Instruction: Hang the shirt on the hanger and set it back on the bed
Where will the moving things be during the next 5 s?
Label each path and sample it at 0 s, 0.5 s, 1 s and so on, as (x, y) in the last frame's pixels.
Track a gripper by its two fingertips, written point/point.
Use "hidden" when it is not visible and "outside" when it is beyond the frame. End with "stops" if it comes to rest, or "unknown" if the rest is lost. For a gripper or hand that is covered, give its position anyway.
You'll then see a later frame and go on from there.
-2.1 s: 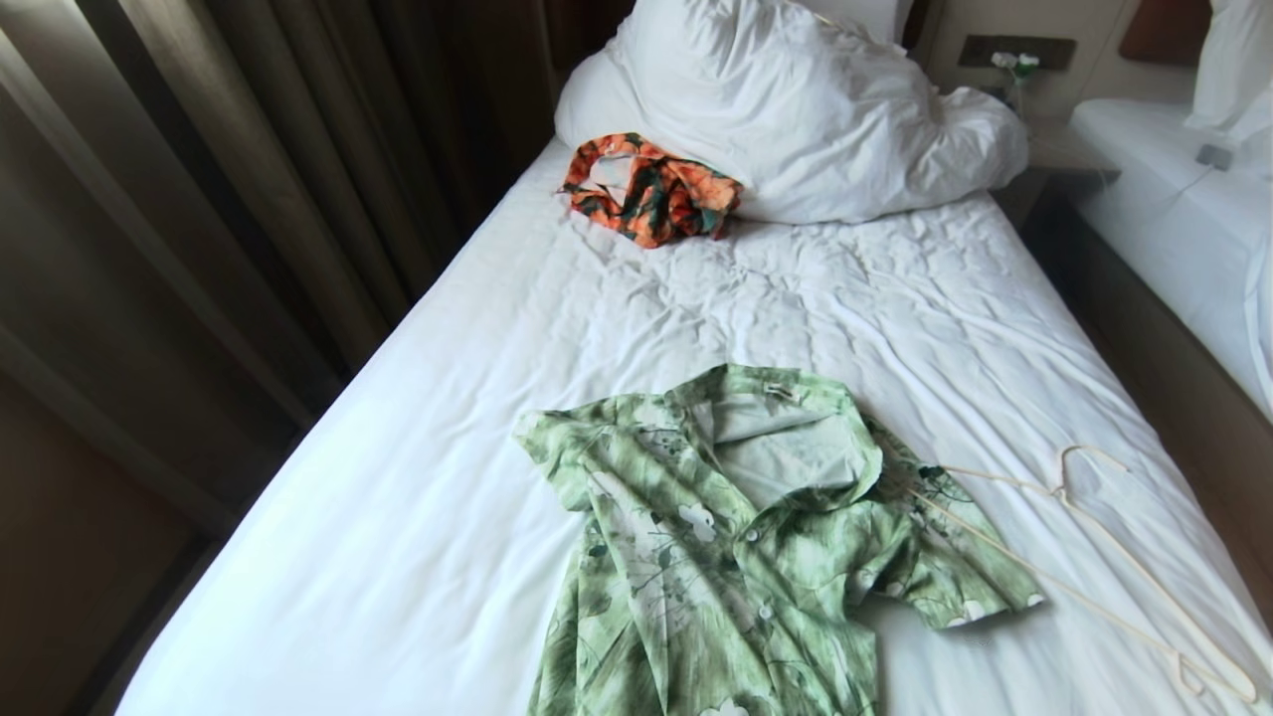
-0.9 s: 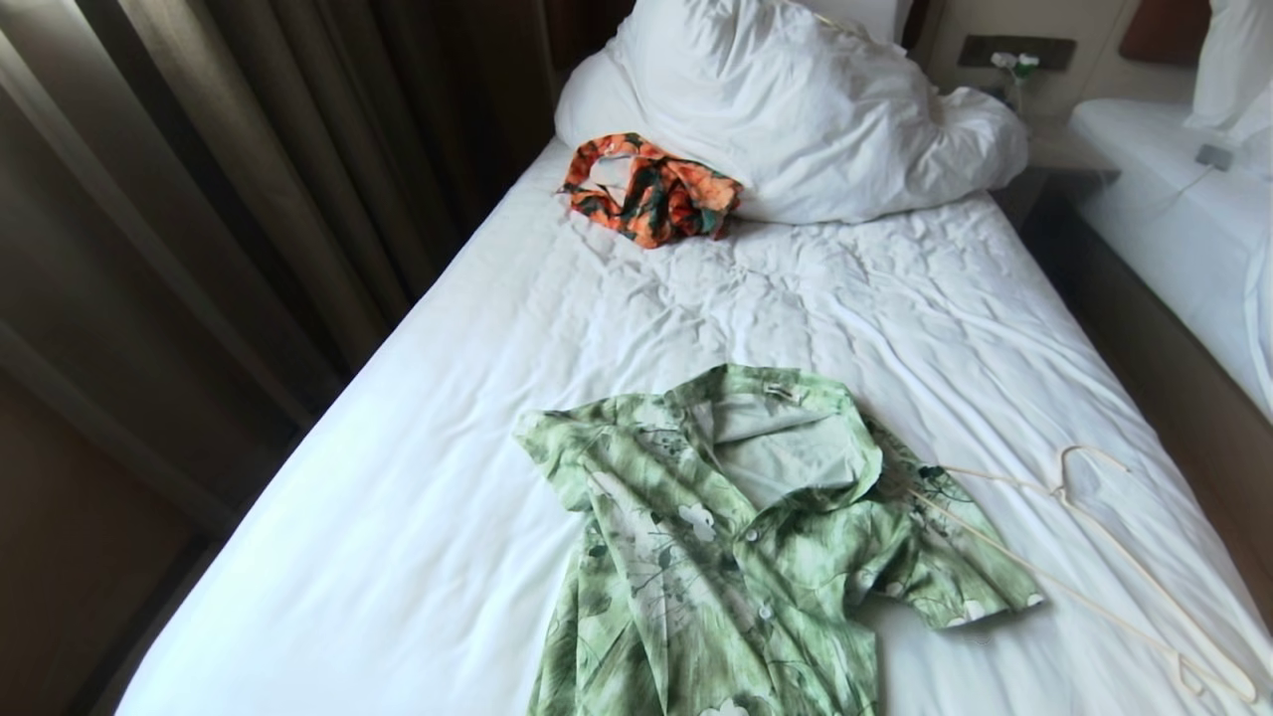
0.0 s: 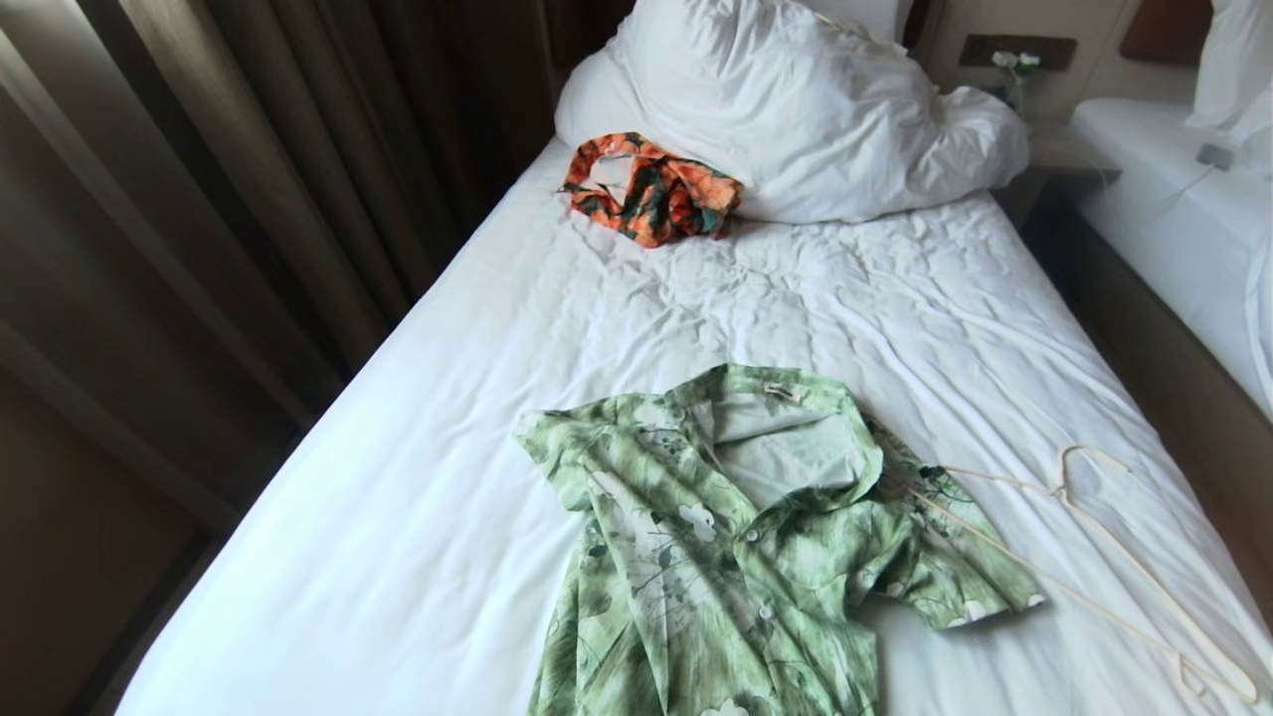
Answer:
cream wire hanger: (1080, 563) (1080, 563) (1080, 563) (1080, 563) (1080, 563) (1080, 563) (1080, 565) (1077, 567) (1074, 569) (1092, 550) (1110, 532)
robot's right gripper: outside (1145, 478)/(1147, 478) (1149, 526)/(1150, 527) (1143, 554)/(1144, 555) (1150, 546)/(1178, 565) (1118, 552)/(1137, 573) (1082, 552)/(1095, 571) (1063, 552)/(1075, 569) (1067, 558)/(1074, 567) (1080, 555)/(1080, 556) (1110, 539)/(1111, 540)

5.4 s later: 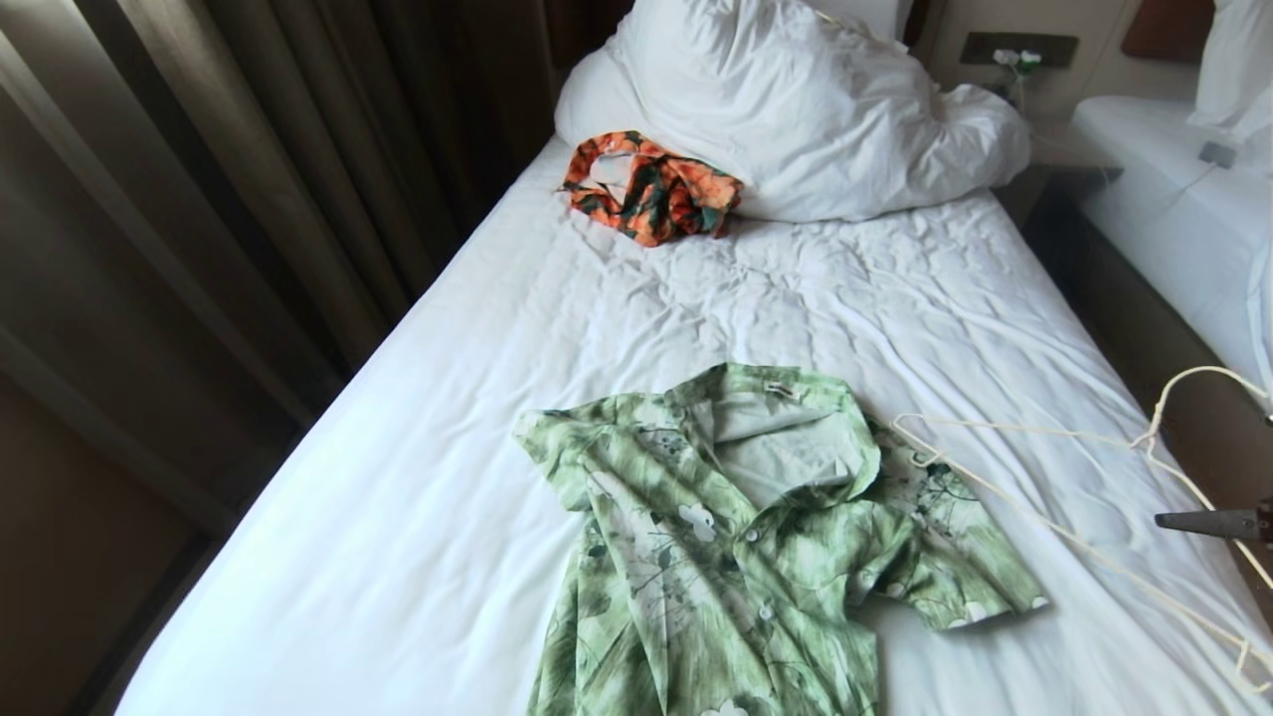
cream wire hanger: (1124, 517) (1158, 493) (1164, 455) (1097, 450) (1058, 453) (1056, 452) (1060, 446) (1063, 442) (1064, 421) stops
robot's left gripper: outside outside outside outside outside outside outside (92, 714)/(95, 714) (318, 544)/(319, 544) (583, 447)/(584, 447) (714, 434)/(715, 434)
robot's right gripper: (1161, 526)/(1162, 526) (1206, 514)/(1207, 513) (1213, 477)/(1213, 475) (1145, 464)/(1145, 460) (1112, 480)/(1111, 475) (1113, 477)/(1112, 472) (1121, 472)/(1120, 468) (1123, 469)/(1122, 465) (1123, 450)/(1123, 445) (1126, 433)/(1125, 429) (1123, 439)/(1123, 435)

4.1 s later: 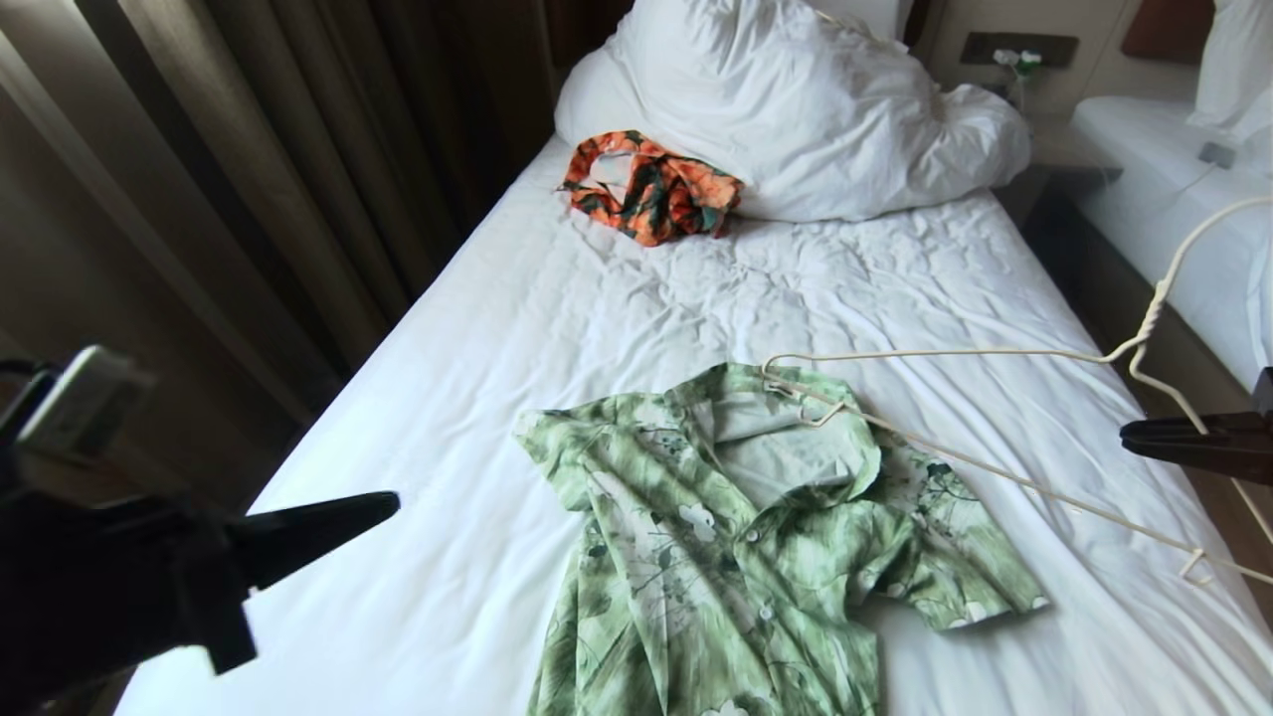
cream wire hanger: (1064, 414) (1067, 414) (1070, 414) (1066, 415) (1061, 415) (1051, 410) (1040, 406) (1033, 390) (1020, 396) (955, 411) (917, 401)
robot's left gripper: (397, 504)/(398, 505) (635, 439)/(637, 439) (718, 436)/(721, 436) (667, 423)/(709, 427) (660, 418)/(717, 422) (663, 410)/(725, 413) (674, 410)/(712, 412) (693, 396)/(694, 396) (684, 391)/(685, 391) (682, 360)/(684, 360) (719, 344)/(721, 344)
robot's right gripper: (1124, 442)/(1123, 437) (1123, 431)/(1122, 427) (1126, 441)/(1126, 437) (1124, 441)/(1124, 437) (1115, 442)/(1115, 438) (1112, 438)/(1112, 435) (1098, 436)/(1098, 433) (1092, 418)/(1092, 414) (1080, 428)/(1080, 424) (1006, 442)/(1006, 439) (965, 430)/(965, 427)

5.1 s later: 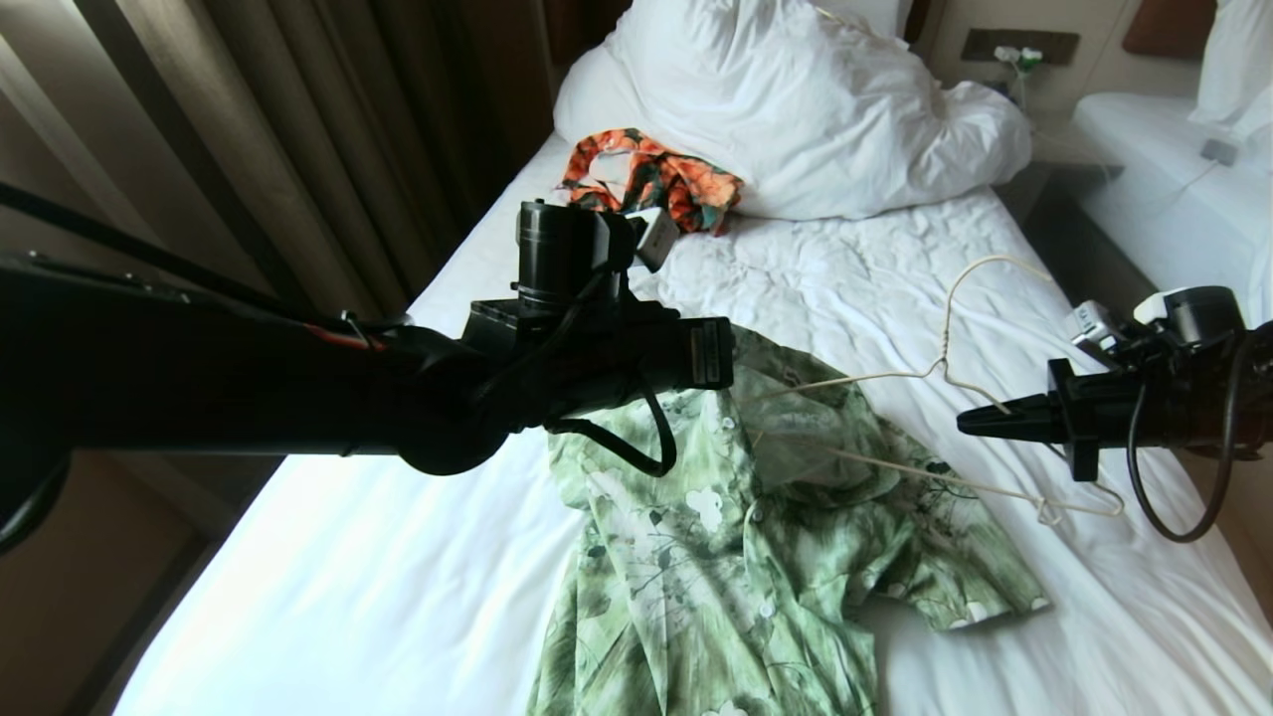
cream wire hanger: (907, 398) (881, 389) (857, 380) (845, 374) (845, 376) (845, 379) (842, 390) (832, 385) (826, 387) (821, 391) (810, 392)
robot's left gripper: (730, 344)/(731, 344) (785, 342)/(787, 342) (880, 347)/(882, 347) (1000, 381)/(1004, 382) (1028, 419)/(1032, 420) (995, 425)/(1069, 446) (916, 452)/(1067, 498) (870, 482)/(1033, 542) (784, 499)/(788, 501) (650, 432)/(659, 437) (624, 382)/(681, 426)
robot's right gripper: (964, 426)/(964, 423) (934, 421)/(934, 417) (913, 422)/(912, 419) (895, 433)/(894, 428) (908, 453)/(906, 448) (899, 453)/(898, 448) (898, 445)/(897, 440) (895, 428)/(894, 424) (896, 428)/(895, 424) (882, 440)/(881, 435) (875, 445)/(874, 440)

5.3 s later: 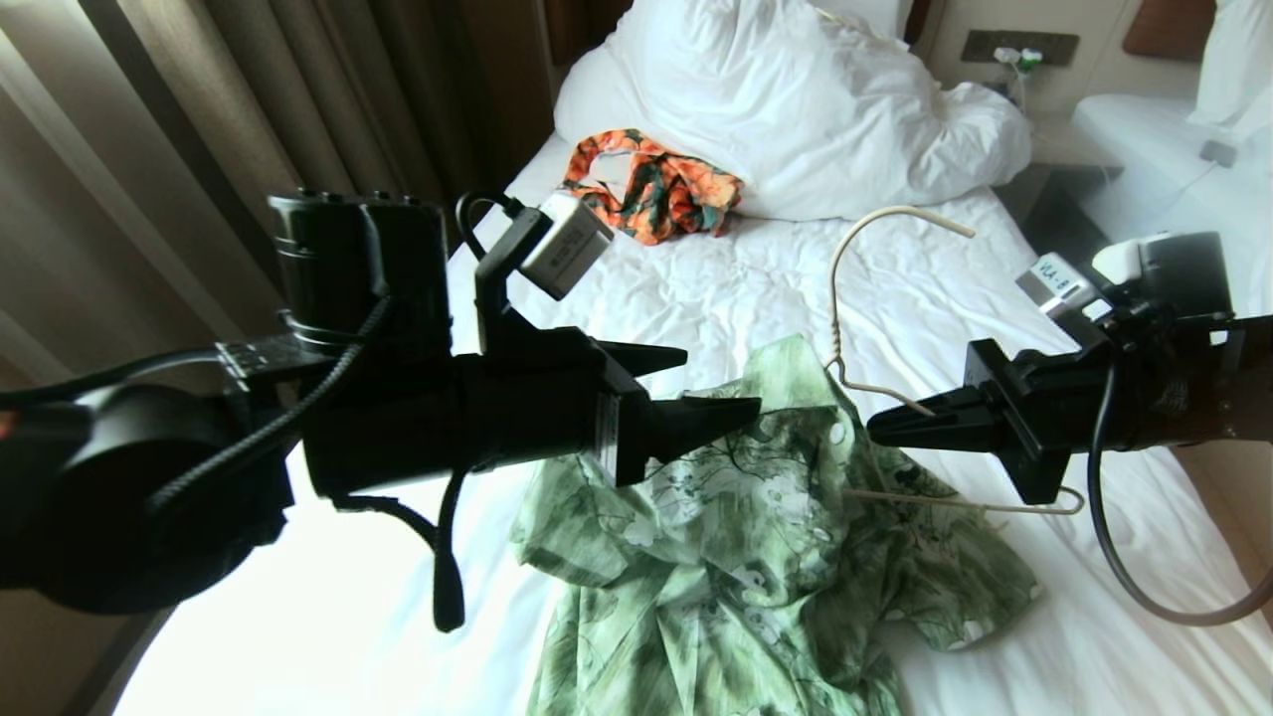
cream wire hanger: (806, 386) (802, 390) (801, 396) (800, 403) (804, 421) (805, 423) (793, 418) (773, 404) (766, 395) (757, 386) (750, 383)
robot's left gripper: (683, 360)/(755, 413) (718, 366)/(797, 425) (749, 374)/(833, 436) (771, 396)/(823, 436) (797, 418)/(807, 426) (793, 410)/(804, 418) (792, 404)/(798, 409) (788, 405)/(794, 409) (782, 398)/(788, 402) (776, 388)/(782, 392) (771, 386)/(777, 389)
robot's right gripper: (872, 433)/(871, 429) (869, 437)/(868, 432) (867, 440)/(866, 435) (866, 441)/(864, 437) (868, 437)/(867, 433) (875, 461)/(863, 415) (929, 422)/(923, 362) (987, 305)/(1014, 278) (1042, 288)/(1067, 282) (1074, 451)/(1075, 450) (964, 525)/(971, 519)

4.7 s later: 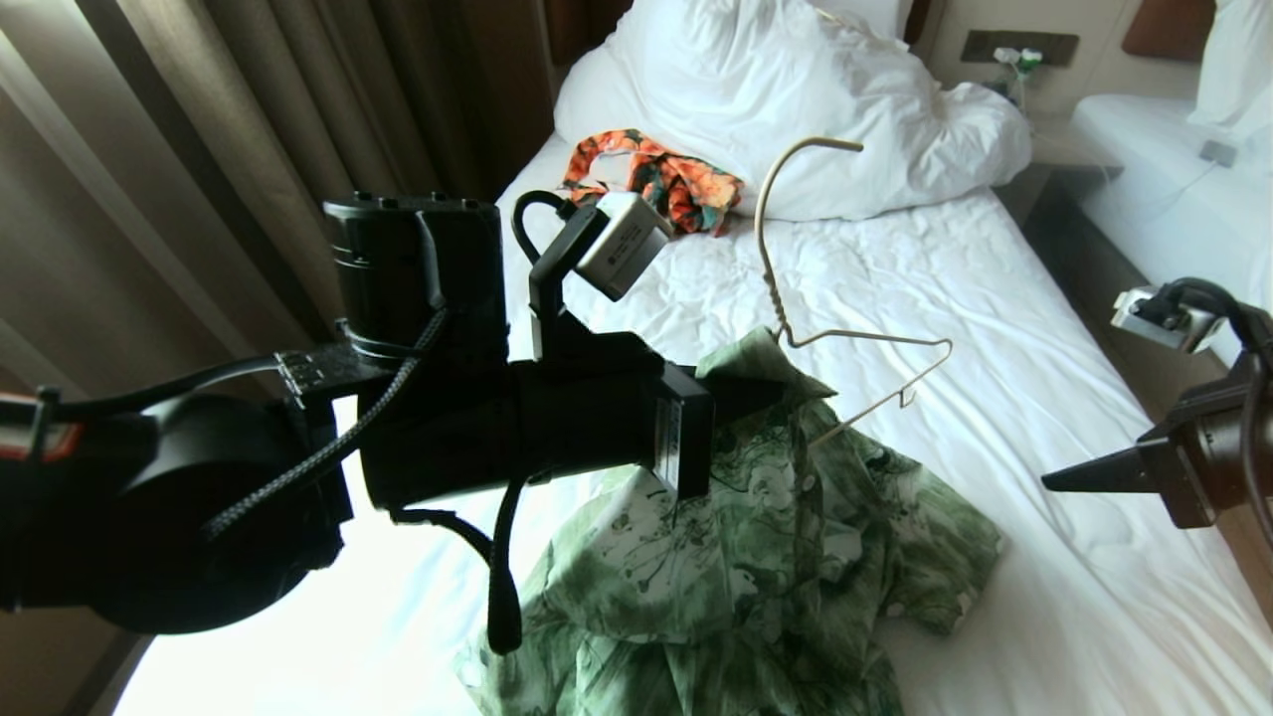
green floral shirt: (730, 541) (726, 539) (722, 537) (717, 533) (708, 531) (710, 544) (712, 557) (714, 569) (716, 567) (713, 559) (704, 548)
cream wire hanger: (754, 384) (748, 382) (744, 378) (735, 372) (718, 370) (716, 402) (714, 434) (711, 465) (699, 477) (685, 457) (670, 435)
robot's left gripper: (775, 387)/(781, 391) (769, 384)/(775, 388) (764, 379)/(770, 383) (753, 370)/(759, 373) (735, 367)/(741, 370) (712, 392)/(718, 395) (727, 411)/(733, 414) (715, 467)/(720, 470) (706, 476)/(711, 480) (693, 457)/(699, 460) (675, 439)/(680, 443)
robot's right gripper: (1048, 482)/(1049, 482) (920, 529)/(940, 513) (841, 505)/(887, 470) (827, 494)/(859, 470) (837, 480)/(837, 479) (892, 453)/(893, 453) (897, 435)/(897, 435) (900, 419)/(901, 419) (911, 423)/(912, 423) (945, 415)/(946, 415) (960, 397)/(961, 397)

